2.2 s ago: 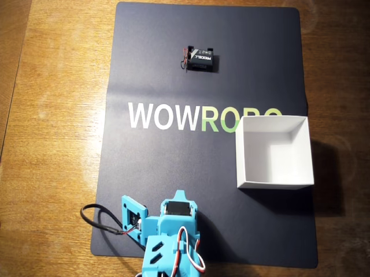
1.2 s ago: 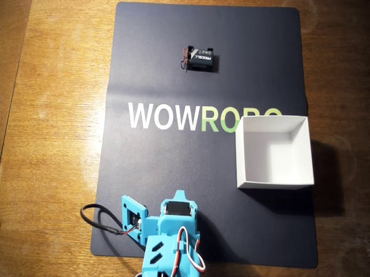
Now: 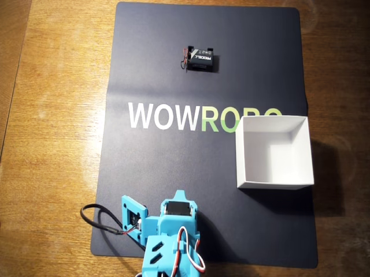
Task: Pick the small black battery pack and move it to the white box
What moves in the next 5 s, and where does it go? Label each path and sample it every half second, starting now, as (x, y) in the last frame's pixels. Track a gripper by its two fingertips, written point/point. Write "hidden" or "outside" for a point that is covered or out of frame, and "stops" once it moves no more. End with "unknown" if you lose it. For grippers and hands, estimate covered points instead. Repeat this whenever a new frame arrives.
blue robot gripper: (180, 191)/(180, 196) (180, 190)/(180, 194) (182, 161)/(183, 166) (186, 125)/(186, 132) (192, 92)/(193, 104) (195, 53)/(196, 75) (198, 45)/(199, 71) (202, 45)/(201, 73) (204, 45)/(203, 75) (198, 47)/(198, 77) (194, 54)/(195, 83)

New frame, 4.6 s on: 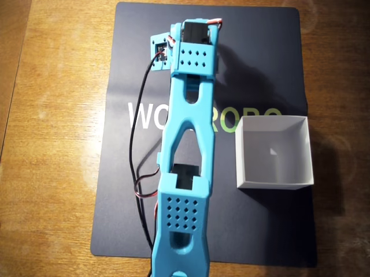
blue robot gripper: (197, 47)/(197, 77) (195, 52)/(195, 81) (197, 46)/(196, 75) (197, 49)/(196, 78) (196, 55)/(196, 83) (196, 61)/(196, 89) (195, 68)/(195, 94) (194, 77)/(195, 102) (194, 77)/(195, 102) (194, 78)/(195, 102) (192, 80)/(193, 103)

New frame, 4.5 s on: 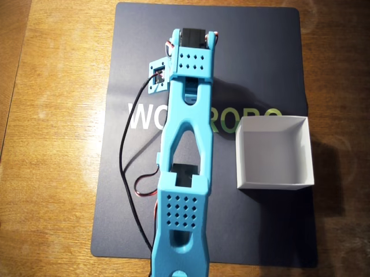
blue robot gripper: (194, 78)/(195, 102) (192, 80)/(193, 103) (190, 82)/(192, 104) (188, 79)/(190, 103) (190, 79)/(192, 104) (192, 83)/(195, 106) (190, 85)/(196, 107) (190, 88)/(196, 107) (190, 90)/(196, 107) (190, 86)/(195, 104) (195, 74)/(201, 94)

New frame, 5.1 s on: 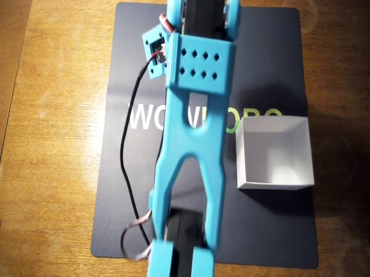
blue robot gripper: (197, 72)/(202, 92) (256, 103)/(258, 124) (271, 123)/(270, 143) (275, 140)/(272, 160) (275, 141)/(270, 164) (274, 139)/(267, 166) (256, 121)/(251, 150) (232, 99)/(232, 130) (166, 58)/(168, 101) (173, 110)/(173, 139) (178, 150)/(177, 169)

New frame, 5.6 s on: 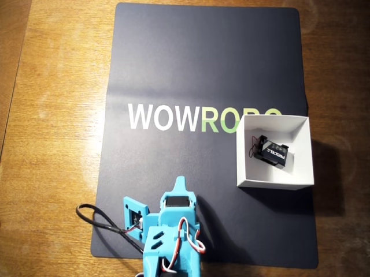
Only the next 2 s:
blue robot gripper: (181, 177)/(180, 193) (181, 184)/(180, 194) (180, 190)/(180, 195) stops

